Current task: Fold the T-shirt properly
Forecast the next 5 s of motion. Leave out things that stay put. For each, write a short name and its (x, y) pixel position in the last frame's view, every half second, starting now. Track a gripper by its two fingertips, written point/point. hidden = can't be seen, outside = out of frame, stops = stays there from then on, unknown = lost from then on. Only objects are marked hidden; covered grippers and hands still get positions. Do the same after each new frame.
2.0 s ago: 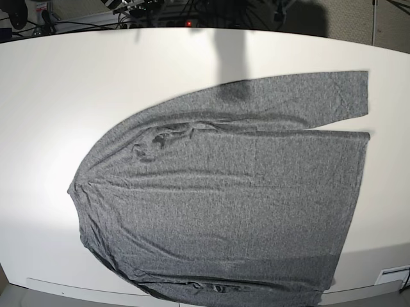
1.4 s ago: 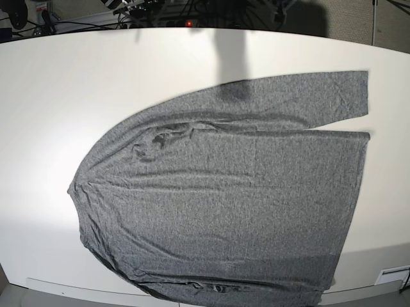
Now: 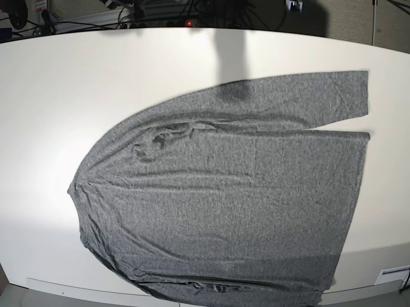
robot's left gripper: (280, 2)/(270, 1) outside outside (362, 40)/(351, 31) (357, 75)/(350, 62) (332, 78)/(326, 64) (343, 78)/(339, 68) (339, 68)/(339, 67) stops
robot's right gripper: (146, 8)/(137, 10) outside outside (102, 17)/(92, 26) (107, 45)/(99, 54) (105, 52)/(97, 61) (107, 52)/(99, 61) (125, 56)/(114, 73) (134, 78)/(124, 95) (144, 109)/(137, 127) (139, 117)/(135, 135)

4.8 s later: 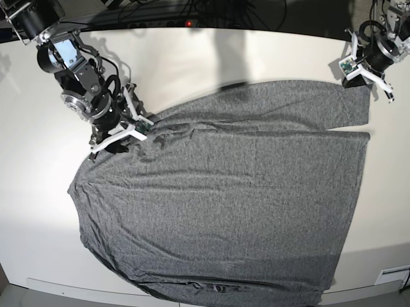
grey long-sleeved T-shirt: (229, 197) (229, 198) (228, 200) (225, 206) (225, 215) (226, 220) stops
robot's left gripper: (337, 66)/(337, 66) (337, 66)/(337, 66) (335, 67)/(334, 67) (353, 120)/(353, 119) (352, 146)/(352, 145) (340, 161)/(340, 161) (349, 179)/(348, 178) (361, 181)/(354, 175) (354, 164)/(348, 156) (347, 138)/(342, 129) (346, 139)/(342, 130)
robot's right gripper: (141, 116)/(135, 134) (138, 126)/(134, 141) (134, 133)/(134, 134) (120, 157)/(120, 157) (129, 173)/(128, 174) (124, 183)/(123, 183) (125, 182)/(123, 184) (132, 192)/(123, 200) (128, 187)/(119, 196) (129, 156)/(122, 167) (128, 161)/(123, 172)

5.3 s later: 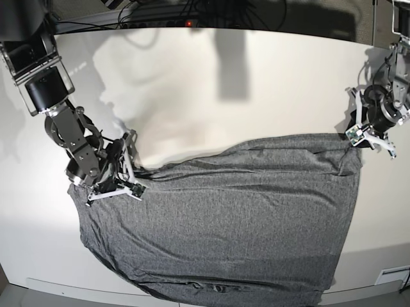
grey long-sleeved T-shirt: (224, 222) (224, 222) (224, 222) (224, 227) (224, 231) (223, 233) (222, 234) (222, 234) (222, 234) stops
robot's left gripper: (346, 133)/(342, 124) (342, 128)/(341, 126) (337, 124)/(337, 124) (337, 126)/(336, 125) (362, 164)/(361, 163) (351, 193)/(350, 192) (346, 206)/(345, 206) (353, 212)/(344, 208) (343, 201)/(343, 201) (330, 203)/(330, 203) (320, 185)/(319, 185)
robot's right gripper: (131, 161)/(126, 172) (136, 161)/(131, 172) (137, 163)/(132, 175) (133, 169)/(132, 169) (119, 179)/(118, 180) (119, 202)/(119, 202) (116, 208)/(115, 209) (117, 217)/(106, 225) (129, 212)/(128, 213) (119, 204)/(118, 205) (122, 184)/(122, 184)

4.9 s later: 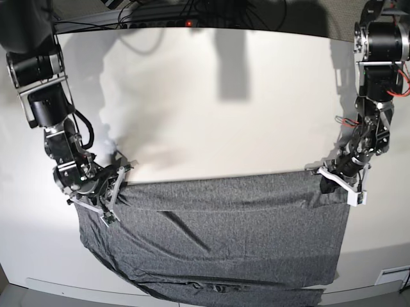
grey long-sleeved T-shirt: (222, 234) (218, 219) (217, 190) (220, 156) (222, 138) (222, 130) stops
robot's left gripper: (320, 188)/(320, 188) (324, 164)/(323, 164) (326, 125)/(326, 124) (353, 85)/(353, 85) (351, 59)/(351, 59) (369, 97)/(369, 97) (392, 168)/(383, 167) (367, 196)/(358, 194) (366, 185)/(358, 183) (352, 186)/(346, 184) (361, 191)/(360, 191)
robot's right gripper: (121, 188)/(121, 188) (122, 160)/(122, 161) (115, 122)/(114, 122) (113, 79)/(113, 79) (121, 45)/(121, 46) (103, 66)/(102, 66) (98, 130)/(80, 140) (94, 143)/(76, 150) (93, 142)/(76, 149) (91, 148)/(74, 155) (88, 169)/(70, 175)

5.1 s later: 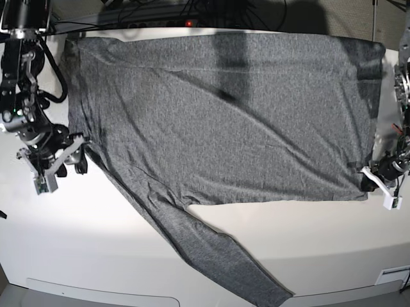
grey long-sleeved T-shirt: (222, 130) (223, 130) (224, 130) (225, 130) (225, 130) (225, 132) (226, 134) (226, 131) (223, 124) (221, 116) (218, 110)
robot's left gripper: (360, 190)/(359, 190) (355, 186)/(355, 186) (353, 180)/(353, 180) (353, 181)/(353, 181) (354, 183)/(353, 183) (354, 190)/(354, 190) (373, 191)/(373, 191) (372, 184)/(372, 184) (369, 176)/(369, 176) (381, 160)/(381, 160) (379, 127)/(379, 127)
robot's right gripper: (88, 177)/(71, 182) (140, 231)/(125, 235) (150, 222)/(136, 227) (143, 209)/(131, 213) (141, 208)/(140, 209) (143, 219)/(142, 219) (147, 226)/(147, 227) (152, 220)/(152, 220) (123, 197)/(122, 197) (95, 168)/(94, 168) (95, 130)/(94, 130)

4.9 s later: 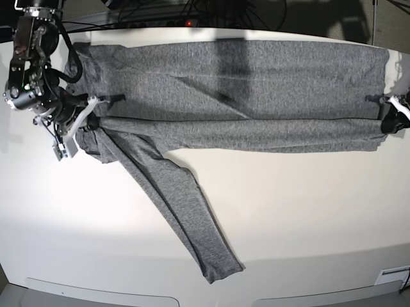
grey long-sleeved T-shirt: (218, 112) (216, 104) (215, 102) (215, 102) (215, 102) (215, 102) (215, 102) (217, 99) (219, 97) (220, 95) (221, 93)
robot's left gripper: (379, 130)/(379, 130) (391, 124)/(391, 124) (383, 105)/(378, 103) (387, 110)/(374, 105) (371, 105)/(358, 102) stops
robot's right gripper: (98, 136)/(97, 136) (82, 114)/(82, 114) (86, 105)/(81, 106) (100, 153)/(80, 158) (149, 207)/(131, 211) (160, 207)/(142, 211) (164, 203)/(151, 206) (173, 212)/(172, 213) (241, 197)/(240, 198) (287, 142)/(287, 143) (299, 112)/(299, 112)

